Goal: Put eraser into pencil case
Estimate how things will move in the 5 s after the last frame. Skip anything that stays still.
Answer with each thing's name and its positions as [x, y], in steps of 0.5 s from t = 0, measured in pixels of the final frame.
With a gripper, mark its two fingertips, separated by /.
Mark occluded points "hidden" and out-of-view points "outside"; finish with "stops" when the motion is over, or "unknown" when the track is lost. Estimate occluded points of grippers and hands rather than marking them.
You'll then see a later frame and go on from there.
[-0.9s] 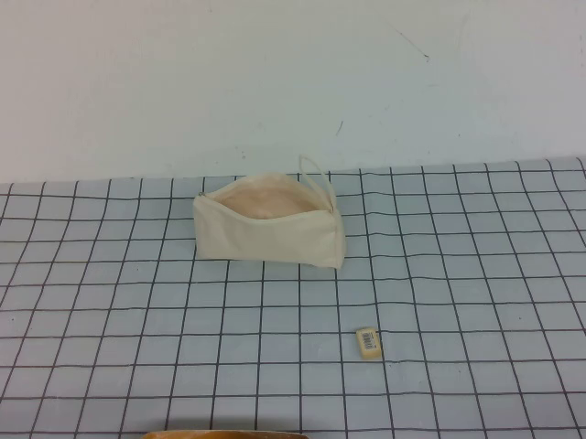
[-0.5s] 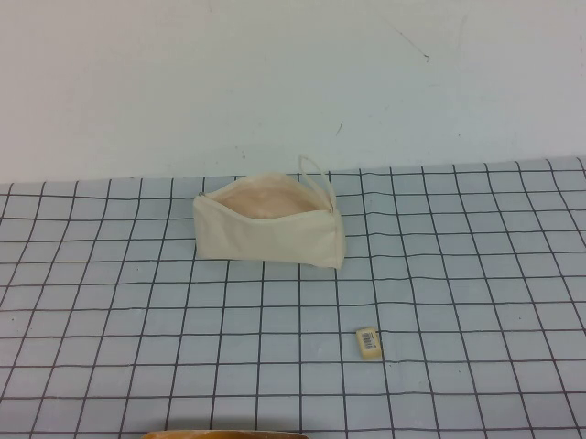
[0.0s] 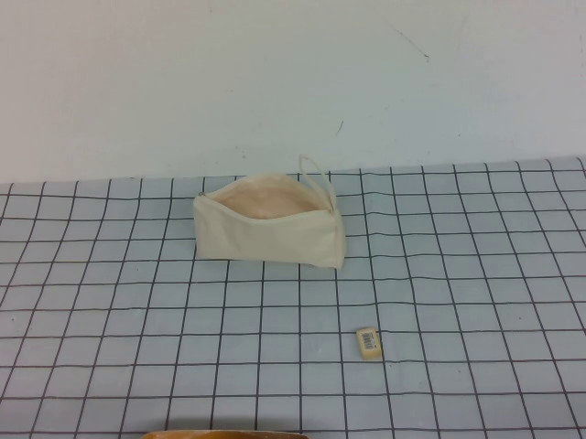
robot's right gripper: outside outside outside outside outside [528, 370]/[528, 370] [388, 340]/[388, 337] [344, 341]/[372, 319] [352, 344]/[382, 331] [345, 308]/[359, 300] [256, 159]/[270, 150]

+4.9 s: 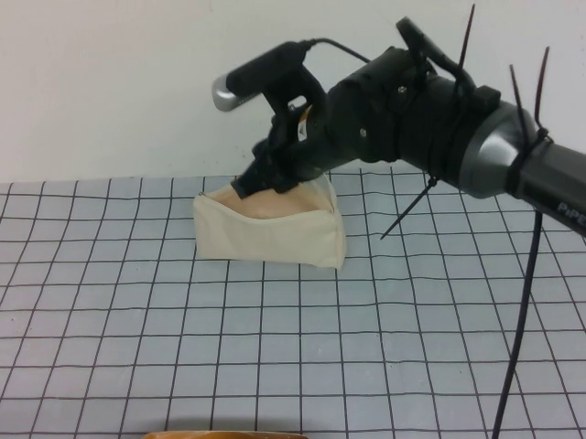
robot's right gripper: [264, 172]/[279, 163] [248, 177]/[277, 161] [301, 131]/[302, 131] [511, 230]/[511, 230] outside outside outside outside stops

